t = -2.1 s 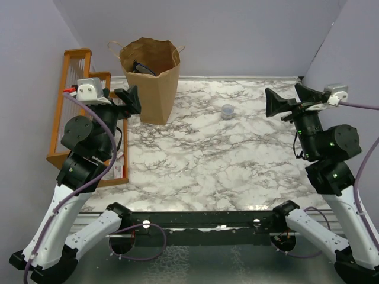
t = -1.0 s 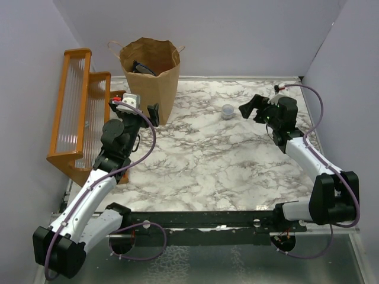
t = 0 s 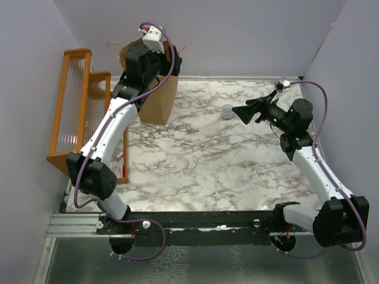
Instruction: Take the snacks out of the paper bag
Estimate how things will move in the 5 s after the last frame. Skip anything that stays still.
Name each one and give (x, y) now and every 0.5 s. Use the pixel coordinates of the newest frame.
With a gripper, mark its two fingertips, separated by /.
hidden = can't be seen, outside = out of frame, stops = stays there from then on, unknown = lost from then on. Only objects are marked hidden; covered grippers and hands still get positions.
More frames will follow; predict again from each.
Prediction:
brown paper bag: (152, 81) (152, 81) (150, 81) (153, 84) (164, 96) (169, 108) (176, 122) stops
navy and white snack bag: hidden hidden hidden hidden (164, 93) (169, 107) (174, 123) (171, 120) stops
robot's left gripper: (163, 55)/(180, 58) (169, 60)/(182, 62) (173, 53)/(175, 53) (171, 65)/(171, 65) (169, 84)/(169, 84) (192, 110)/(192, 110) (211, 110)/(218, 112) (163, 98)/(186, 104) (123, 92)/(143, 87) (135, 84)/(141, 81) (137, 92)/(142, 87)
robot's right gripper: (234, 107)/(246, 101) (234, 107)/(246, 100) (234, 108)/(246, 101) (232, 108)/(245, 101) (230, 109)/(242, 102) (228, 111)/(241, 104) (228, 111)/(241, 105) (226, 113)/(239, 107) stops

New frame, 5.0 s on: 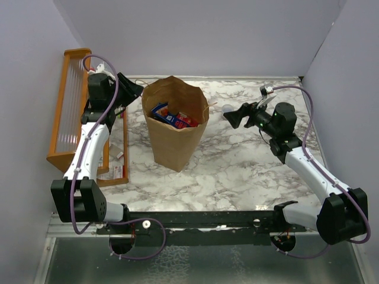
brown paper bag: (176, 121) (176, 121) (176, 121) (176, 122) (163, 117) (164, 128) (162, 149) (163, 150) (171, 151) (180, 149) (179, 149)
navy and white snack bag: (171, 120) (171, 120) (171, 120) (172, 118) (164, 116) (166, 125) (165, 142) (166, 143) (172, 148) (181, 150) (181, 150)
blue chip bag: hidden hidden hidden hidden hidden (153, 123) (153, 144) (154, 145) (164, 151) (176, 154) (176, 154)
light blue candy packet: hidden hidden hidden hidden hidden (161, 143) (157, 163) (158, 163) (164, 165) (179, 166) (178, 166)
red snack packet: (188, 121) (188, 121) (188, 121) (187, 120) (171, 112) (173, 117) (181, 137) (181, 138) (184, 141) hidden hidden
dark blue snack packet: hidden hidden hidden hidden hidden (151, 131) (145, 146) (147, 148) (153, 154) hidden hidden
robot's left gripper: (137, 91)/(142, 87) (142, 86)/(146, 83) (141, 81)/(142, 80) (135, 69)/(135, 69) (135, 54)/(135, 54) (155, 81)/(155, 81) (162, 101)/(162, 101) (170, 108)/(170, 108) (184, 116)/(184, 116) stops
robot's right gripper: (225, 113)/(240, 108) (226, 112)/(241, 107) (226, 112)/(241, 107) (226, 112)/(241, 107) (223, 109)/(236, 104) (206, 120)/(215, 109) (177, 158)/(185, 142) (176, 151)/(191, 136) (208, 130)/(230, 126) (205, 138)/(224, 129) (195, 171)/(202, 156)

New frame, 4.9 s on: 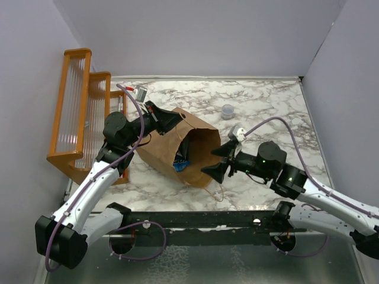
navy and white snack bag: (181, 150) (181, 150) (181, 150) (181, 150) (185, 151) (195, 155) (215, 144) (261, 102) hidden (276, 121) (265, 120)
robot's left gripper: (185, 114)/(185, 114) (182, 115)/(182, 115) (181, 115)/(181, 115) (181, 117)/(181, 117) (181, 116)/(181, 116) (179, 117)/(179, 117) (178, 115)/(178, 115) (177, 111)/(177, 111) (177, 115)/(177, 115) (175, 119)/(175, 119) (173, 118)/(173, 118)
robot's right gripper: (201, 168)/(210, 152) (185, 159)/(198, 149) (181, 145)/(193, 140) (181, 135)/(183, 134) (182, 141)/(182, 141) (190, 154)/(190, 154) (214, 149)/(214, 149) (257, 112)/(257, 112) (265, 109)/(265, 109) (279, 128)/(279, 128) (266, 118)/(268, 118)

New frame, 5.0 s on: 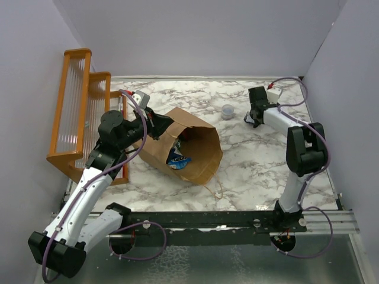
navy and white snack bag: (265, 120) (268, 130) stops
robot's left gripper: (173, 118)/(173, 118) (174, 118)/(174, 118) (172, 120)/(172, 120) (170, 124)/(170, 124) (170, 123)/(170, 123) (170, 122)/(170, 122) (170, 122)/(170, 122) (171, 123)/(171, 123) (171, 124)/(171, 124) (170, 125)/(170, 125) (167, 124)/(167, 124)
robot's right gripper: (266, 118)/(268, 118) (277, 115)/(289, 128) (245, 117)/(258, 121) (213, 145)/(221, 129) (188, 171)/(191, 148) (184, 154)/(184, 137) (176, 140)/(173, 129) (171, 136)/(167, 125) (167, 132)/(165, 123) (168, 131)/(168, 131) (180, 136)/(180, 136)

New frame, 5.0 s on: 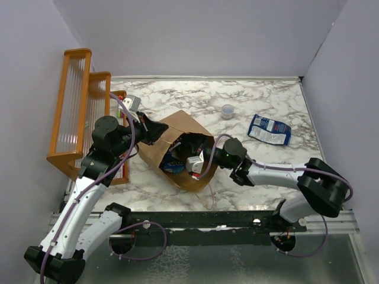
blue chip bag: (172, 152) (178, 149) (205, 133) (228, 113) (255, 96) (258, 114) (258, 121) stops
robot's left gripper: (167, 124)/(167, 124) (167, 124)/(167, 124) (164, 120)/(164, 120) (163, 123)/(163, 123) (162, 125)/(162, 125) (162, 125)/(162, 125) (162, 125)/(162, 125) (162, 126)/(162, 126) (167, 129)/(167, 129) (168, 131)/(168, 131) (170, 134)/(170, 134)
robot's right gripper: (180, 136)/(180, 136) (189, 135)/(189, 135) (220, 139)/(220, 139) (246, 96)/(246, 96) (268, 95)/(268, 95) (260, 103)/(260, 103) (271, 123)/(274, 127) (277, 117)/(283, 125) (239, 111)/(248, 111) (197, 158)/(201, 142) (191, 179)/(190, 169)

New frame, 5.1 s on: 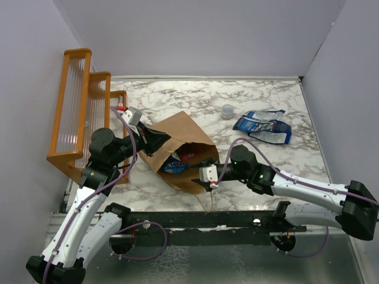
light blue candy packet: (175, 167) (175, 167) (175, 167) (176, 164) (185, 158) (207, 136) (242, 100) (278, 100) (287, 128) (276, 130) (276, 131)
robot's left gripper: (170, 134)/(170, 134) (171, 135)/(171, 135) (171, 135)/(171, 135) (169, 135)/(169, 135) (164, 132)/(164, 132) (162, 130)/(162, 130) (163, 135)/(163, 135) (164, 137)/(164, 137) stops
robot's right gripper: (191, 179)/(190, 168) (185, 175)/(184, 163) (181, 166)/(181, 162) (185, 161)/(185, 161) (196, 158)/(196, 158) (217, 143)/(217, 143) (241, 111)/(241, 111) (281, 107)/(281, 107) (283, 134)/(283, 134) (277, 126)/(280, 133) (280, 106)/(288, 113)

